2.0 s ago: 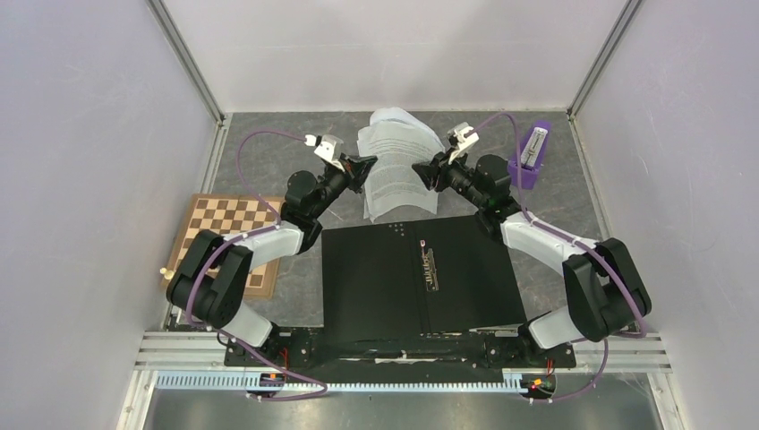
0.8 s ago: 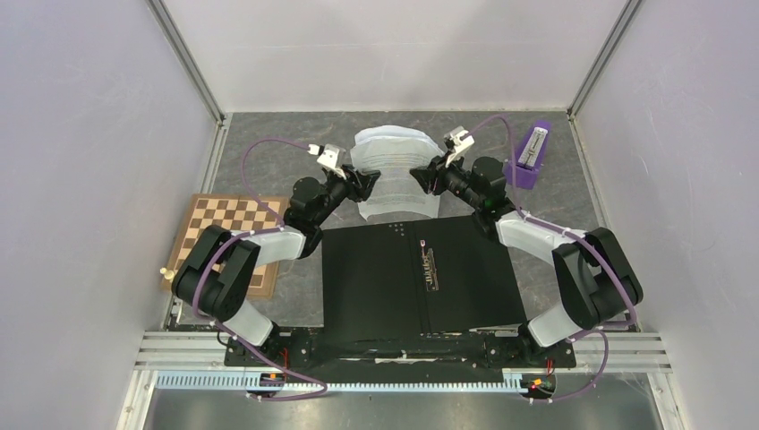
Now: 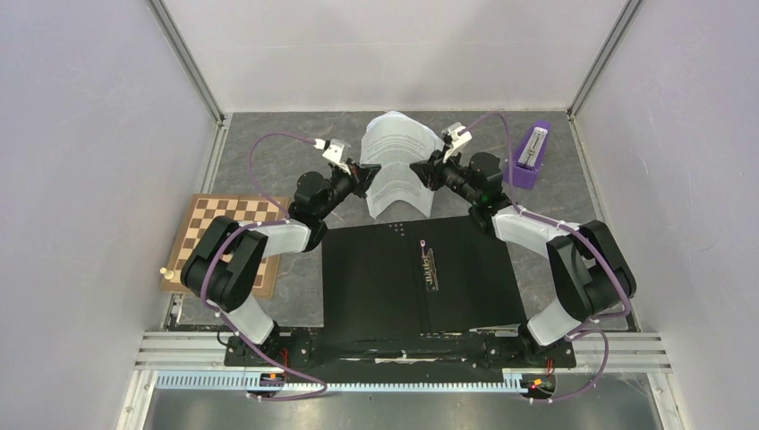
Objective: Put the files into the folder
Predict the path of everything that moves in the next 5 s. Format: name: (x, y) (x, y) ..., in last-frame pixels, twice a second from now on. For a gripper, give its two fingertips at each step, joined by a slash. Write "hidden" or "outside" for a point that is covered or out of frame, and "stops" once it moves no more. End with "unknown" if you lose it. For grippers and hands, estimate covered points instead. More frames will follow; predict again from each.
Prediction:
stack of white printed papers: (398, 166) (399, 163) (397, 173) (394, 178) (392, 180) (390, 181) (391, 181) (394, 180) (396, 178) stops
robot's left gripper: (381, 165)/(381, 165) (381, 162)/(382, 163) (376, 170)/(384, 174) (370, 171)/(386, 180) (368, 167)/(386, 178) (368, 165)/(384, 179) (378, 163)/(392, 178) (383, 165)/(396, 180) (385, 162)/(398, 176) stops
robot's right gripper: (411, 165)/(414, 162) (404, 163)/(415, 156) (408, 179)/(418, 172) (405, 182)/(415, 175) (405, 187)/(415, 178) (405, 188)/(414, 179) (405, 191)/(414, 182) (405, 191)/(414, 182) (403, 184)/(412, 175) (410, 192)/(419, 184) (412, 191)/(418, 186)

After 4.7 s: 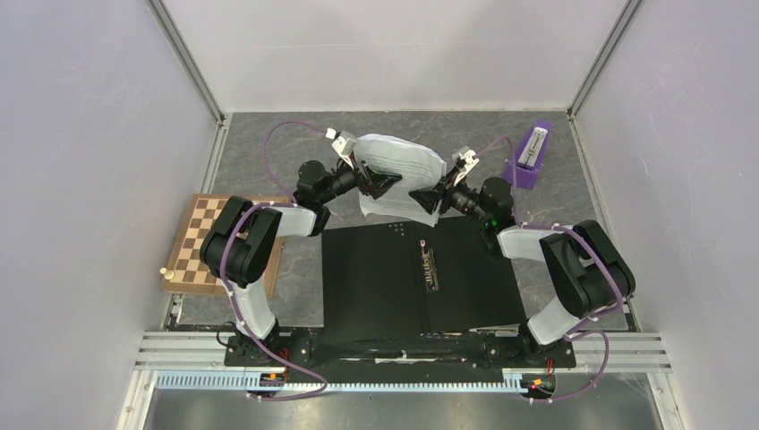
stack of white printed papers: (400, 178) (401, 179) (412, 151) (489, 140) (486, 140) (486, 141) (486, 142) (480, 144) (465, 152) (458, 167) (461, 180)
black folder with metal clip: (421, 282) (421, 282) (421, 282) (421, 282) (421, 282) (421, 280) (420, 278) (407, 269) (395, 262) stops
robot's left gripper: (389, 162)/(402, 176) (390, 163)/(402, 176) (376, 151)/(398, 159) (400, 235)/(428, 240) (418, 255)/(439, 257) (426, 258)/(439, 260) (430, 258)/(436, 259) (422, 249)/(422, 249) (407, 244)/(407, 244) (402, 245)/(408, 245) (403, 236)/(413, 236)
robot's right gripper: (410, 193)/(419, 184) (415, 187)/(416, 187) (433, 158)/(433, 158) (482, 145)/(483, 145) (490, 152)/(490, 152) (491, 154)/(492, 154) (491, 154)/(492, 154) (488, 157)/(489, 157) (464, 156)/(464, 156) (465, 173)/(466, 173) (469, 183)/(469, 183)

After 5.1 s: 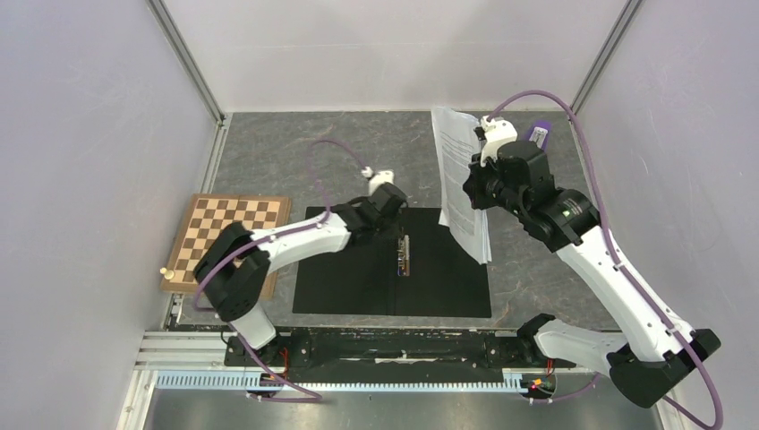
stack of white printed papers: (461, 184) (451, 267) (456, 269) (454, 265) (445, 262) stops
robot's left gripper: (391, 228)/(400, 227) (373, 225)/(382, 223) (369, 249)/(373, 248) (371, 252)/(371, 252) (371, 251)/(372, 251) stops
robot's right gripper: (464, 185)/(464, 185) (467, 264)/(467, 263) (478, 263)/(478, 263) (472, 259)/(472, 259) (462, 255)/(462, 254) (457, 252)/(457, 252) (461, 251)/(461, 251) (457, 254)/(457, 254) (457, 254)/(457, 254) (455, 257)/(462, 253) (448, 256)/(475, 243)

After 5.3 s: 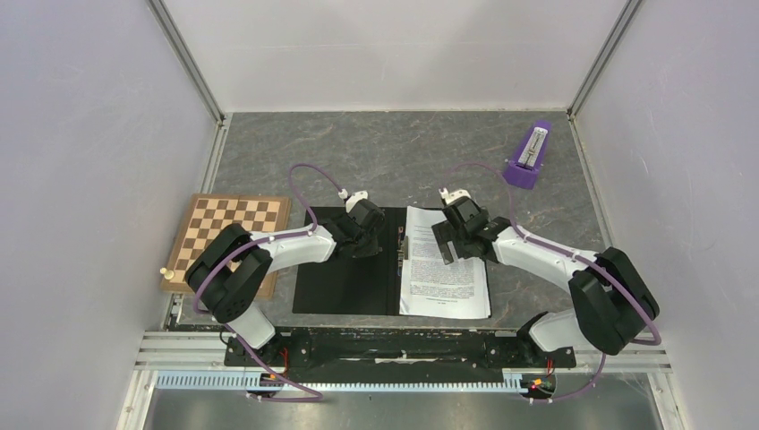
robot's left gripper: (375, 248)/(375, 248) (375, 248)/(375, 248) (375, 248)/(375, 248) (375, 248)/(375, 248) (376, 248)/(376, 248) (376, 247)/(376, 247) (377, 247)/(377, 247) (377, 247)/(377, 247) (377, 247)/(377, 247) (377, 248)/(378, 248) (410, 246)/(410, 246)

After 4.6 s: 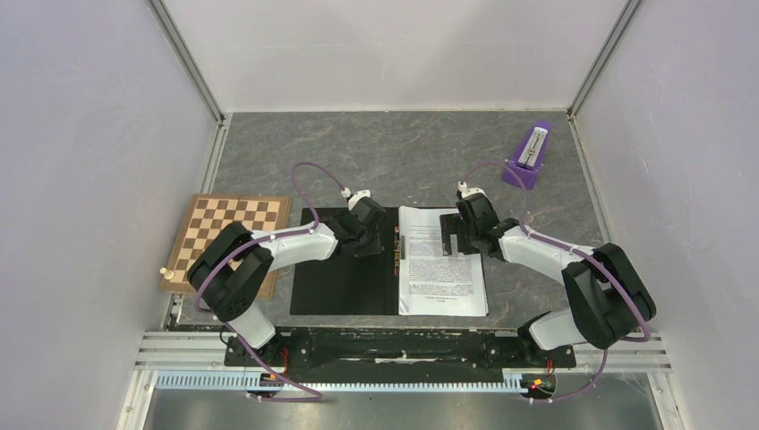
robot's left gripper: (378, 248)/(378, 248) (420, 252)/(420, 252) (417, 269)/(417, 269) (417, 268)/(417, 268) (422, 259)/(422, 259) (372, 245)/(372, 245) (352, 271)/(352, 271) stops
robot's right gripper: (446, 248)/(478, 244) (446, 247)/(478, 243) (446, 247)/(478, 243) (453, 240)/(485, 239) (457, 227)/(489, 226) (411, 241)/(439, 232) (406, 249)/(418, 246) (401, 247)/(408, 246) (400, 249)/(404, 249) stops

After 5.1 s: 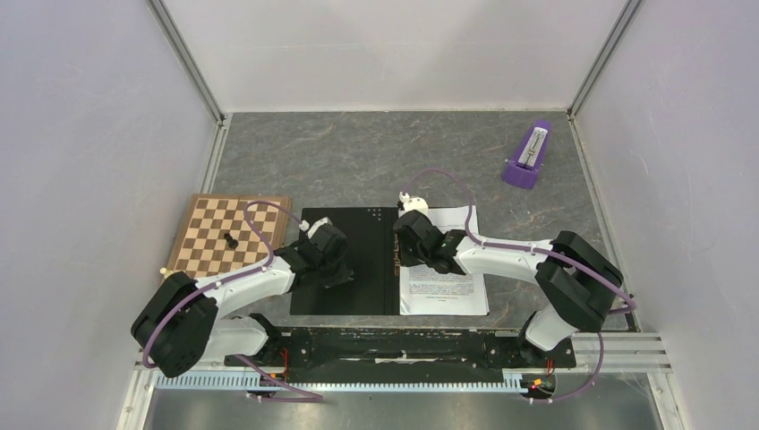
stack of white printed papers: (441, 261) (441, 261) (441, 261) (441, 261) (441, 261) (440, 256) (440, 245) (451, 233) stops
black folder with metal clip: (390, 261) (390, 261) (390, 261) (390, 261) (390, 261) (389, 258) (389, 253) (401, 245) stops
robot's right gripper: (400, 255)/(403, 254) (398, 251)/(407, 249) (401, 250)/(406, 249) (403, 252)/(406, 252) (403, 257)/(405, 256) (403, 258)/(405, 257) (403, 248)/(405, 247) (416, 238)/(418, 238) (417, 241)/(421, 240) (421, 239)/(427, 237) (400, 224)/(403, 222)

